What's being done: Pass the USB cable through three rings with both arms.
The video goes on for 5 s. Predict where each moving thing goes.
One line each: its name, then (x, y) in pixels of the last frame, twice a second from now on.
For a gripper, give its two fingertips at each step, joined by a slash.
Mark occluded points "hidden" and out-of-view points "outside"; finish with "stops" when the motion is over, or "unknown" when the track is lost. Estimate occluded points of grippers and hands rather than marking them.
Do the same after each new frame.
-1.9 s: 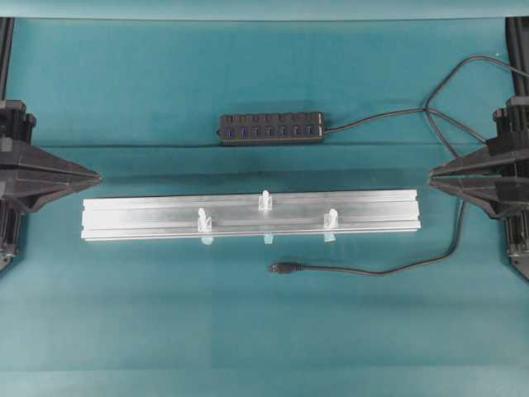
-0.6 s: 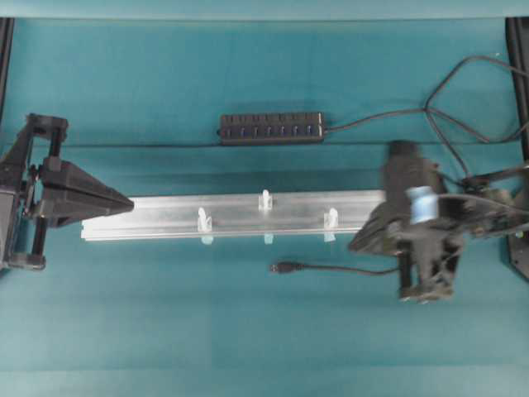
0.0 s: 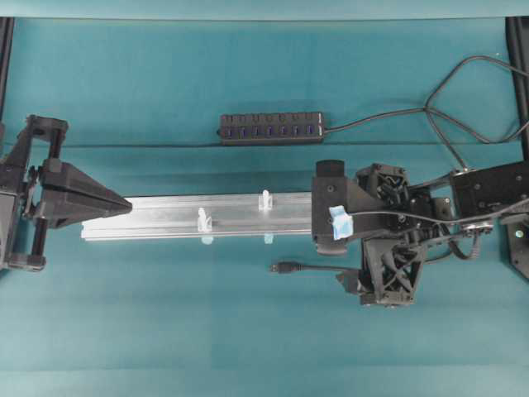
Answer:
robot's left gripper: (128, 205)/(128, 207) (128, 206)/(128, 208) (121, 205)/(120, 207) (123, 203)/(122, 213) (121, 207)/(120, 214) (116, 209)/(116, 210) (116, 210)/(116, 211) (114, 212)/(114, 213) stops
robot's right gripper: (339, 279)/(338, 227) (337, 258)/(337, 256) (324, 276)/(324, 274) (324, 302)/(322, 250) (317, 298)/(316, 252) (314, 292)/(313, 260) (317, 284)/(317, 253) (314, 281)/(314, 250) (310, 278)/(311, 248) (305, 278)/(306, 249) (309, 280)/(309, 251)

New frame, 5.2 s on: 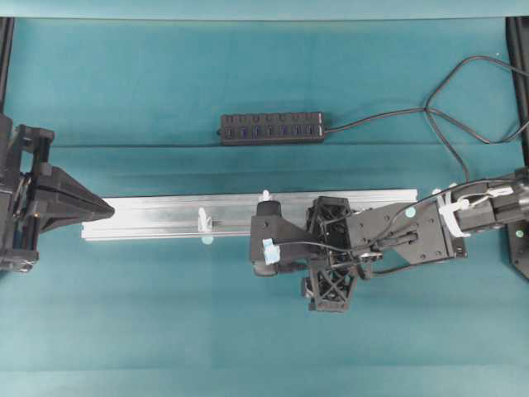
black USB cable: (460, 213) (460, 213) (460, 213) (461, 212) (464, 211) (479, 207) (494, 203) (506, 200) (503, 200) (500, 200) (496, 200)
robot's left gripper: (111, 210)/(111, 210) (111, 207)/(111, 208) (111, 207)/(111, 208) (111, 204)/(111, 205) (110, 203)/(110, 204) (109, 203)/(109, 203) (110, 202)/(110, 202) (117, 177)/(116, 209) (144, 176)/(141, 219) (160, 179)/(157, 221) (161, 178)/(158, 220)
robot's right gripper: (310, 280)/(311, 251) (312, 281)/(313, 252) (314, 272)/(314, 268) (314, 271)/(314, 269) (322, 262)/(322, 261) (354, 242)/(354, 241) (397, 207)/(397, 206) (403, 214)/(403, 213) (392, 214)/(392, 213) (379, 215)/(379, 214) (370, 216)/(370, 215)

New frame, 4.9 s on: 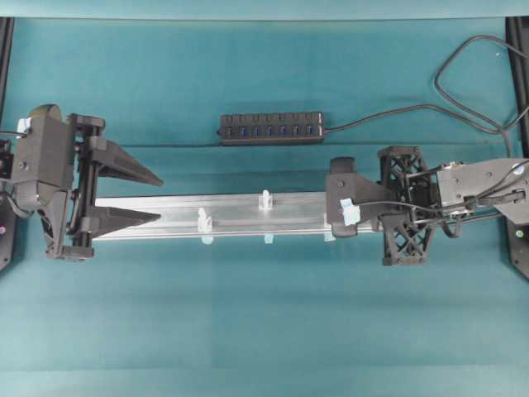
black USB cable: (497, 200) (491, 200) (487, 200) (485, 200) (482, 201) (480, 201) (478, 202) (477, 203) (476, 203) stops
robot's left gripper: (161, 178)/(158, 220) (176, 179)/(174, 221) (231, 178)/(230, 219) (277, 183)/(277, 222) (297, 193)/(297, 229) (316, 197)/(317, 232) (315, 202)/(316, 237) (315, 198)/(316, 244) (316, 197)/(317, 245) (318, 215)/(318, 227) (317, 216)/(317, 228)
robot's right gripper: (372, 216)/(372, 215) (361, 217)/(361, 216) (348, 216)/(348, 215) (346, 216)/(346, 215) (341, 216)/(341, 215) stops

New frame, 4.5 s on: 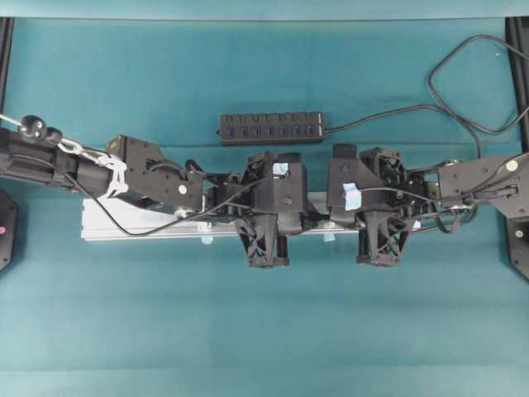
black USB cable: (475, 203) (472, 203) (469, 203) (464, 204) (458, 206) (456, 208) (455, 208) (453, 210) (450, 211) (447, 213) (441, 214)
robot's left gripper: (318, 215)/(318, 227) (316, 217)/(317, 228) (314, 217)/(314, 229) (304, 211)/(304, 223) (302, 204)/(301, 217) (302, 204)/(301, 217) (300, 204)/(299, 217) (275, 190)/(274, 225) (226, 181)/(226, 227) (209, 177)/(208, 224) (200, 177)/(199, 224)
robot's right gripper: (338, 219)/(338, 218) (339, 219)/(339, 217) (346, 239)/(348, 202) (347, 238)/(349, 193) (323, 233)/(326, 189) (309, 220)/(310, 203) (308, 213)/(308, 211) (309, 211)/(309, 210) (316, 205)/(316, 204) (303, 201)/(303, 200) (295, 200)/(295, 199)

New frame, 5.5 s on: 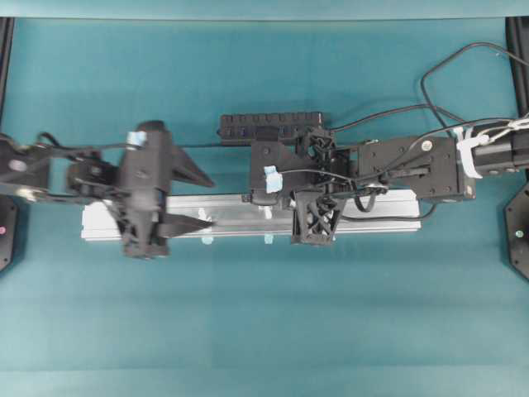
black USB cable: (431, 211) (427, 210) (427, 210) (427, 210) (426, 210) (421, 209) (409, 205) (396, 202) (392, 202) stops
robot's left gripper: (212, 182)/(212, 227) (235, 186)/(237, 227) (245, 183)/(248, 222) (249, 183)/(252, 220) (251, 197)/(252, 208) (248, 197)/(249, 208) (232, 196)/(233, 208) (229, 194)/(230, 207) stops
robot's right gripper: (278, 198)/(278, 197) (274, 201)/(274, 200) (271, 201)/(271, 200) (271, 201)/(271, 200) (271, 203)/(271, 202) (280, 218)/(280, 203) (278, 235)/(281, 181) (264, 218)/(268, 162) (246, 218)/(249, 169) (235, 210)/(236, 195) (236, 208)/(236, 206)

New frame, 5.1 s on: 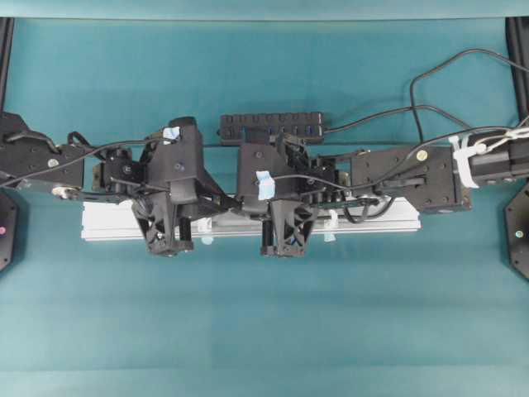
black USB cable: (391, 202) (391, 202) (388, 202) (384, 202) (378, 202) (374, 202) (370, 202) stops
robot's left gripper: (227, 197)/(227, 209) (205, 174)/(209, 221) (164, 169)/(167, 216) (115, 154)/(117, 202) (105, 156)/(107, 204) (105, 158)/(107, 206) (108, 163)/(110, 210) (135, 180)/(138, 224) (156, 186)/(159, 229) (172, 194)/(176, 235) (187, 200)/(191, 240)
robot's right gripper: (236, 208)/(236, 206) (244, 209)/(244, 208) (255, 214)/(255, 212) (246, 220)/(246, 219) (234, 219)/(234, 217) (224, 220)/(224, 218) (212, 223)/(212, 221) stops

